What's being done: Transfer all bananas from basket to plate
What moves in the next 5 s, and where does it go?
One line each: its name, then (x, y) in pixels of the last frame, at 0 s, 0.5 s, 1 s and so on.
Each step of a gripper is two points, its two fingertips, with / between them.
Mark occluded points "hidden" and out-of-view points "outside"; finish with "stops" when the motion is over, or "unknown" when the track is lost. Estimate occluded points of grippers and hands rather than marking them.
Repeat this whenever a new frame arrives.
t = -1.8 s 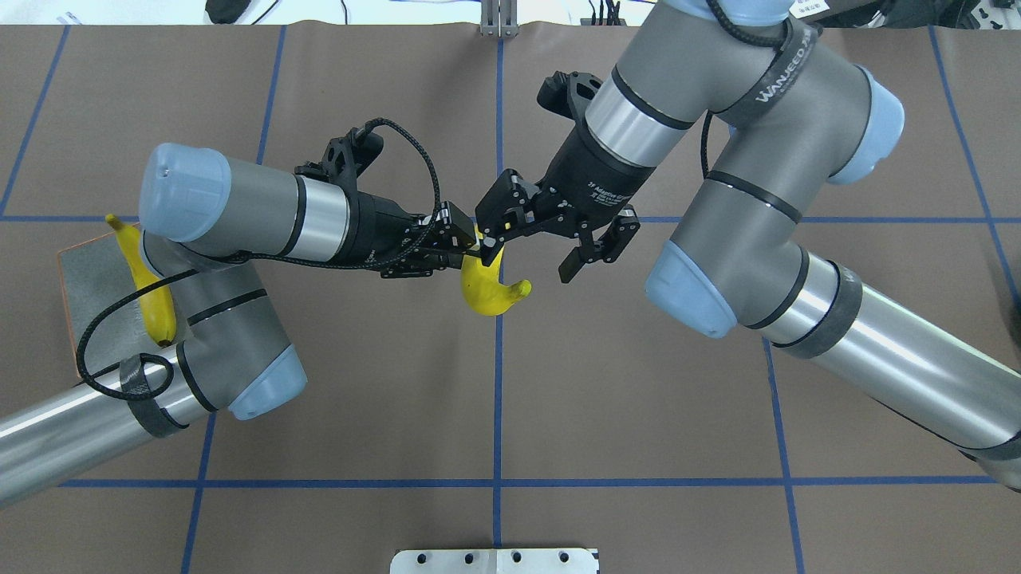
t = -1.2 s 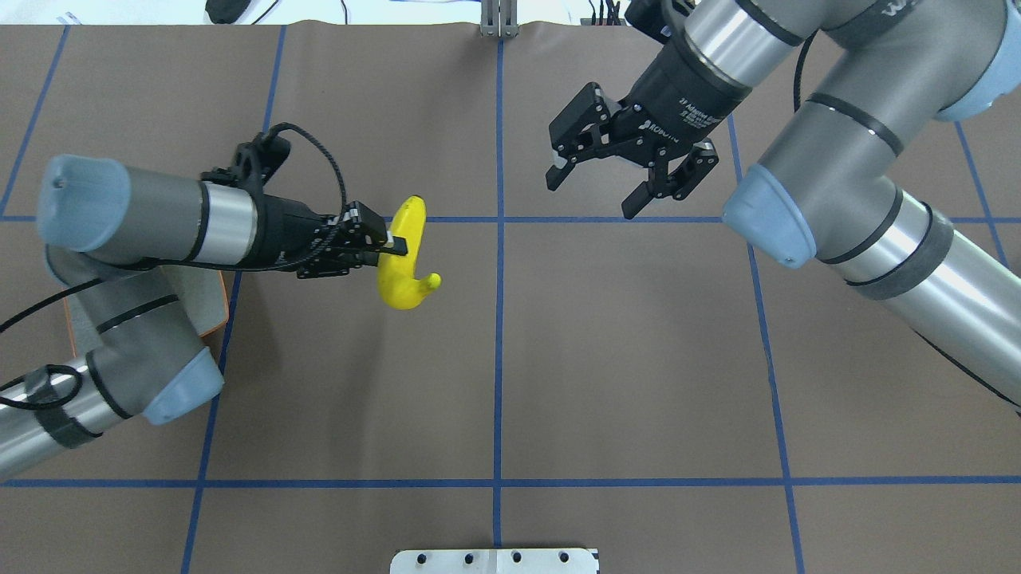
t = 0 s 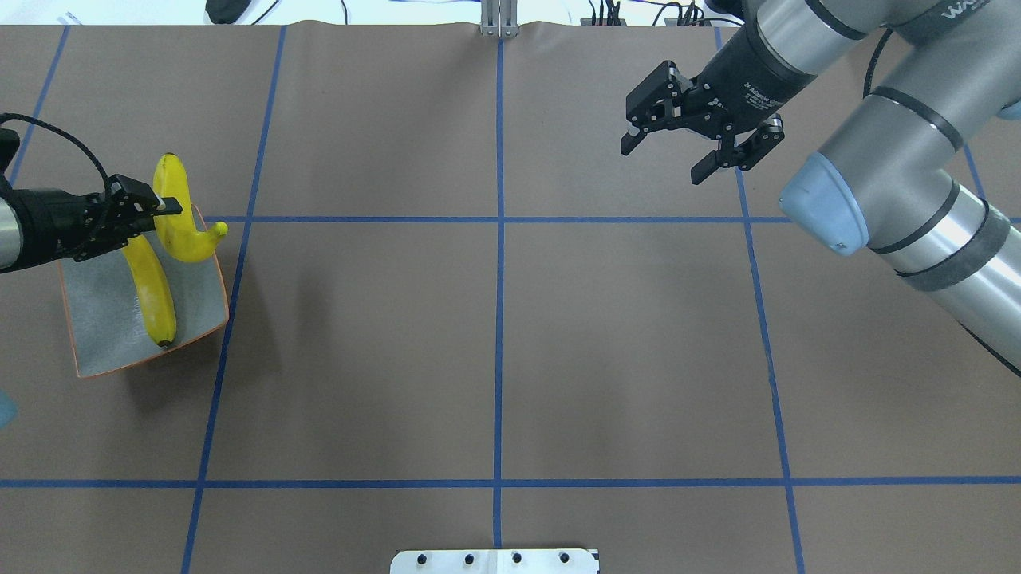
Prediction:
slender yellow banana: (145, 282) (145, 282) (145, 282) (129, 289) stops
short yellow banana: (180, 215) (178, 220) (173, 224) (158, 258) (150, 268) stops
robot's left gripper: (167, 221)/(179, 207) (167, 222)/(180, 210) (159, 228)/(173, 218) (143, 238)/(165, 223) (122, 247)/(160, 219) (74, 193)/(119, 169) (54, 156)/(107, 140) (67, 141)/(120, 126) (78, 133)/(131, 119) (88, 130)/(140, 116) (89, 129)/(142, 115)
robot's right gripper: (624, 152)/(689, 178) (626, 149)/(690, 175) (627, 149)/(691, 175) (629, 149)/(693, 175) (652, 136)/(716, 162) (770, 145)/(833, 154) (955, 199)/(1019, 192) outside outside outside outside

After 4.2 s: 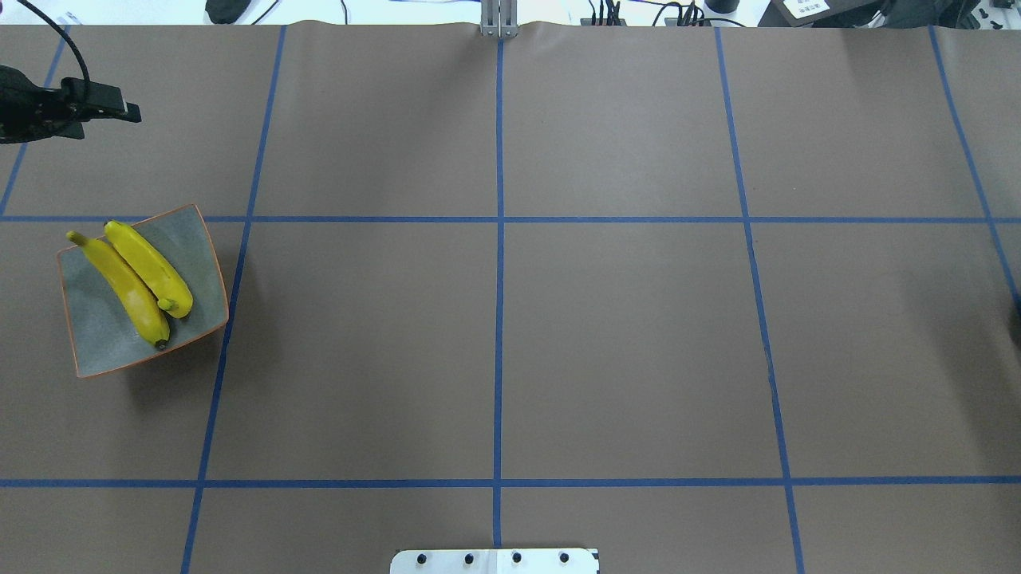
robot's right gripper: outside outside outside outside outside outside outside outside outside outside (976, 236)/(1001, 232)

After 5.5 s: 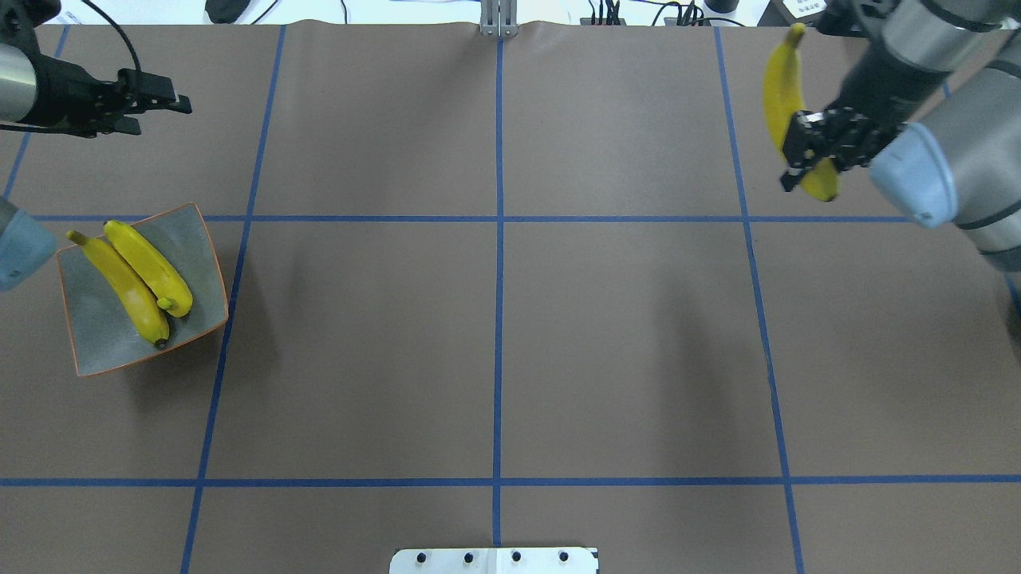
large yellow banana: (793, 116) (606, 153) (536, 184) (508, 206) (495, 220) (488, 232) (484, 242) (481, 249) (478, 255) stops
robot's left gripper: (147, 128)/(195, 109) (259, 137)/(299, 105) (338, 171)/(363, 130) (387, 205)/(405, 162) (428, 234)/(448, 193) (447, 249)/(469, 208) (465, 260)/(487, 221) (474, 264)/(496, 226) (487, 265)/(501, 241) (491, 271)/(503, 253) (488, 275)/(499, 258)
robot's right gripper: (766, 190)/(794, 190) (586, 222)/(616, 225) (518, 262)/(549, 265) (499, 284)/(530, 285) (488, 295)/(519, 296) (481, 308)/(512, 308) (476, 319)/(508, 318) (472, 330)/(503, 329) (470, 331)/(502, 330) (459, 325)/(512, 327) (454, 312)/(525, 317)

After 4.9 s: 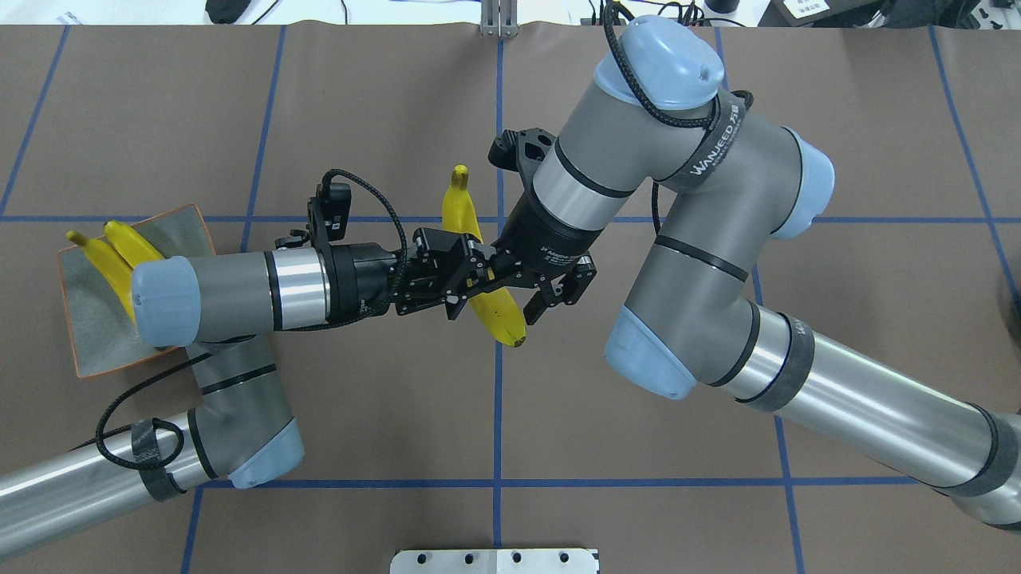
large yellow banana: (475, 260) (446, 253) (328, 216) (225, 191) (167, 205) (158, 215) (164, 218) (176, 224) (168, 259) stops
robot's left gripper: (489, 274)/(500, 257) (469, 272)/(480, 256) (352, 239)/(363, 222) (239, 213)/(251, 196) (173, 228)/(186, 212) (166, 235)/(180, 219) (166, 237)/(180, 221) (168, 243)/(185, 225) (159, 249)/(185, 220) (138, 245)/(170, 207) (79, 204)/(109, 165)
robot's right gripper: (453, 315)/(525, 319) (492, 284)/(565, 296) (582, 209)/(650, 231) (637, 161)/(702, 188) (646, 158)/(710, 184) (645, 159)/(709, 185) (640, 166)/(705, 191) (638, 171)/(702, 195) (639, 173)/(703, 197) (650, 164)/(713, 188) (741, 147)/(802, 164)

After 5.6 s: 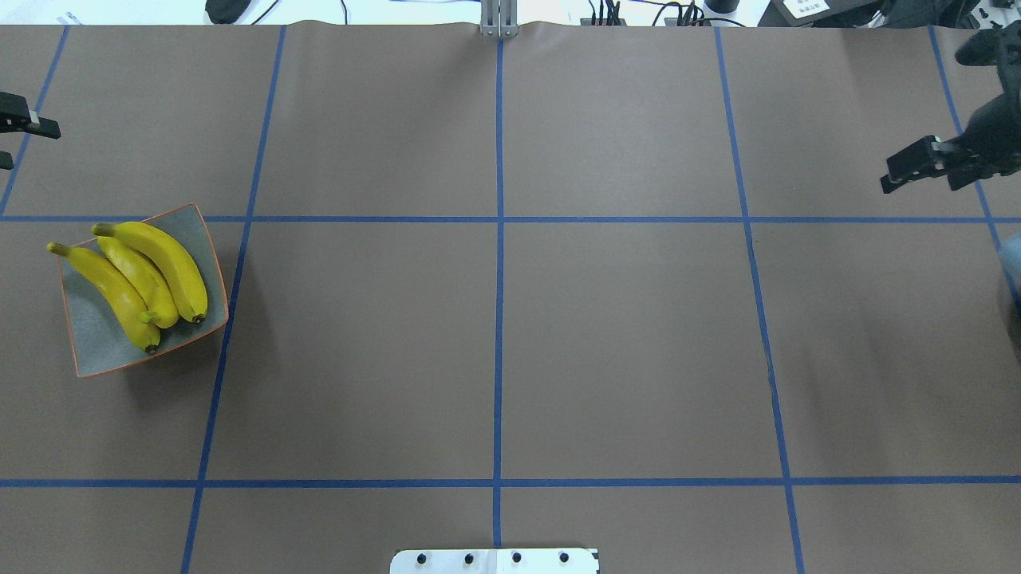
robot's left gripper: (3, 153)/(50, 129) outside/(36, 112) outside/(38, 112) outside/(41, 113) outside/(44, 114) outside/(49, 118) outside/(53, 122) stops
robot's right gripper: (942, 195)/(1006, 186) outside outside outside outside outside outside outside outside outside outside

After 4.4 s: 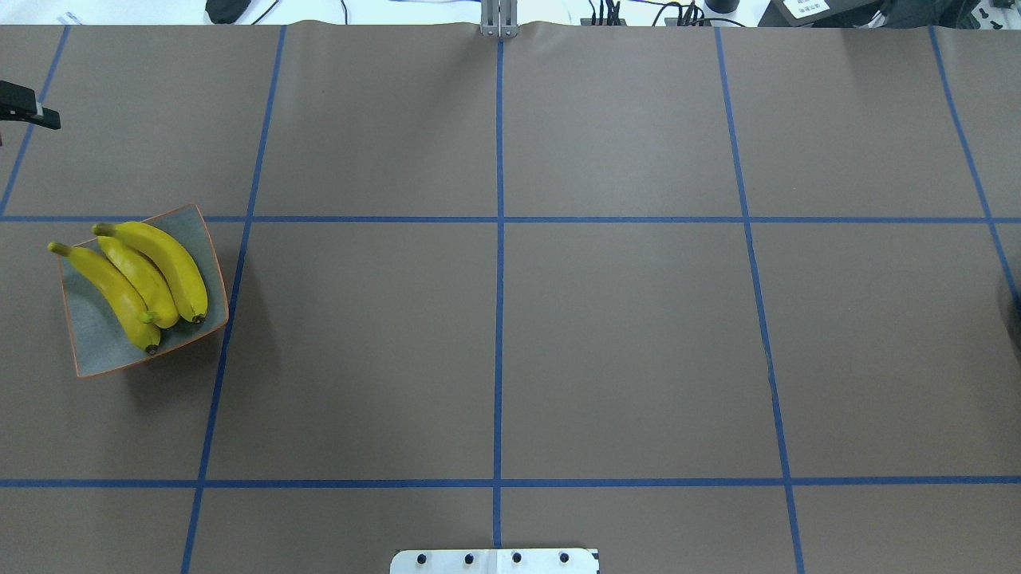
curved bright yellow banana: hidden hidden hidden hidden hidden hidden hidden hidden (921, 124) (702, 170) (608, 210)
robot's left gripper: (4, 140)/(58, 124) (4, 142)/(58, 126) (5, 142)/(58, 127) (5, 142)/(58, 127) (4, 143)/(58, 127) (4, 144)/(58, 128) (8, 143)/(61, 127) (22, 127)/(75, 112) (104, 103)/(152, 76) (252, 114)/(294, 69) (367, 166)/(407, 110)
robot's right gripper: outside outside outside outside outside outside outside outside (807, 70)/(832, 78) (661, 118)/(685, 131) (597, 161)/(622, 177)

